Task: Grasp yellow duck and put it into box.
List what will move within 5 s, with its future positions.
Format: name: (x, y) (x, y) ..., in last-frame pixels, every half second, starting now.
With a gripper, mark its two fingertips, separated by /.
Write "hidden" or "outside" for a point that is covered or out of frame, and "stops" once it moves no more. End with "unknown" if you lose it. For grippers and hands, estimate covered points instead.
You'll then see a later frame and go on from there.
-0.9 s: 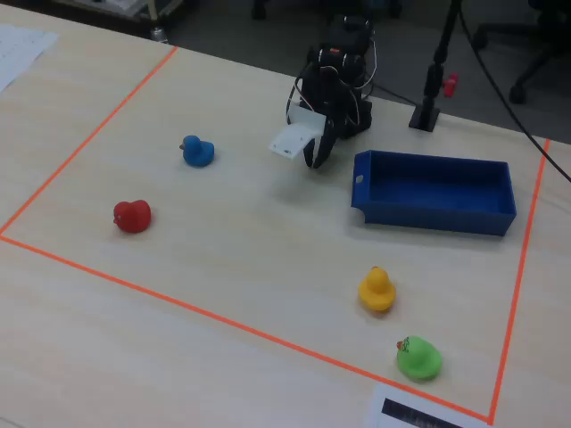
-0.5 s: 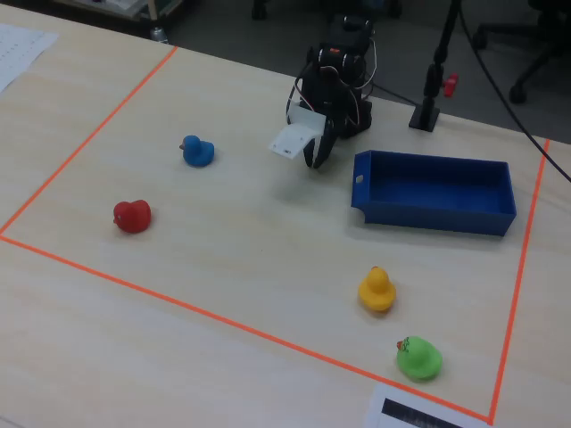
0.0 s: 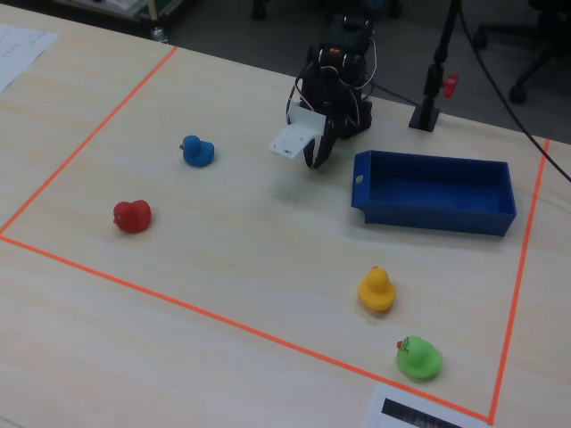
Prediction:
yellow rubber duck: (377, 291) (377, 291) (377, 291) (377, 291) (377, 291) (377, 291) (377, 291) (377, 291) (338, 203) (352, 123) hidden
gripper: (312, 168)/(312, 168) (312, 168)/(312, 168) (312, 168)/(312, 168) (310, 168)/(311, 168) (313, 146)/(347, 155) (356, 216)/(402, 229) (354, 264)/(398, 282) (362, 285)/(390, 297) (337, 203)/(341, 204) (355, 127)/(359, 128) (417, 137)/(421, 138)

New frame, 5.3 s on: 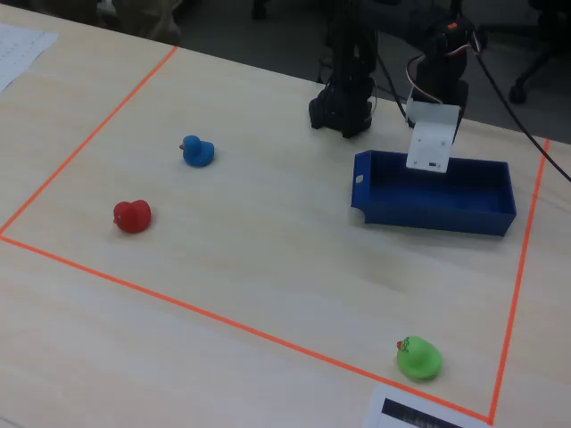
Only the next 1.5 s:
gripper: (429, 155)/(434, 156) (416, 166)/(458, 173) (324, 175)/(324, 175) (309, 171)/(309, 171)

